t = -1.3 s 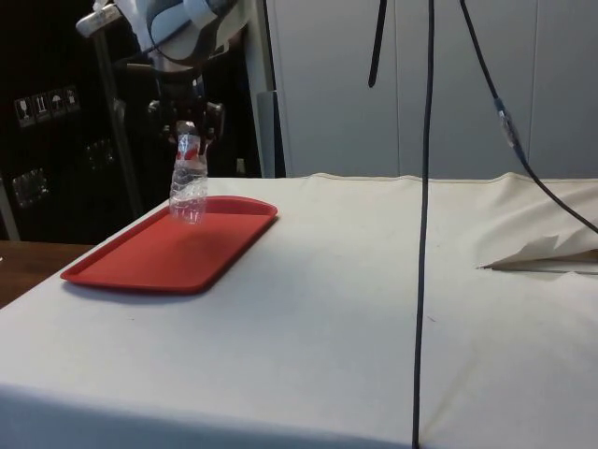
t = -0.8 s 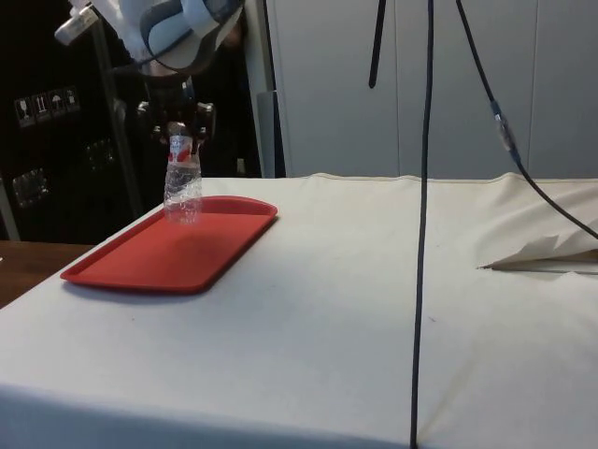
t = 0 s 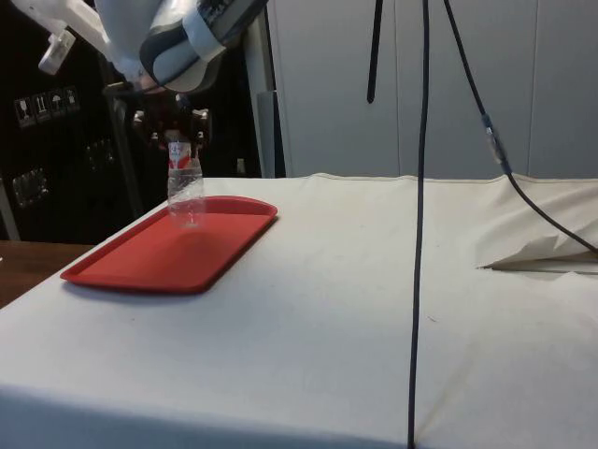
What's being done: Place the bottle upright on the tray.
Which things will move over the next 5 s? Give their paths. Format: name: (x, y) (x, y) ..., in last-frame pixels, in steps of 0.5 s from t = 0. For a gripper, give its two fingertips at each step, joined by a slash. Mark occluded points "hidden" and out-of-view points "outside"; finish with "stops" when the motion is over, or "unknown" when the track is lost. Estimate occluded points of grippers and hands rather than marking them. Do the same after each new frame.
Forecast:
clear plastic bottle with red label: (184, 171) (184, 174) (183, 176) (181, 177) (177, 181) stops
black robot gripper: (167, 156)/(194, 157) (165, 160)/(192, 159) (163, 162)/(190, 161) (161, 165)/(188, 164) (157, 168)/(184, 167) (155, 169)/(183, 168) (156, 171)/(184, 170) (146, 170)/(196, 167) (141, 169)/(200, 166) (139, 161)/(198, 158) (137, 150)/(196, 147)

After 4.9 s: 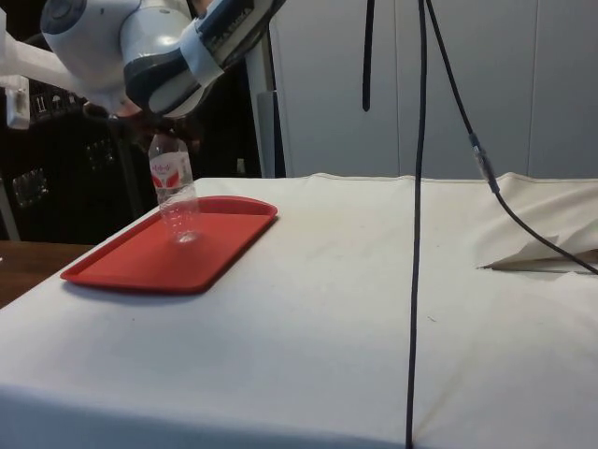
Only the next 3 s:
black robot gripper: (137, 153)/(196, 150) (135, 139)/(193, 137) (131, 125)/(190, 124) (131, 120)/(189, 119) (132, 114)/(188, 113) (133, 106)/(188, 107) (135, 100)/(188, 103)

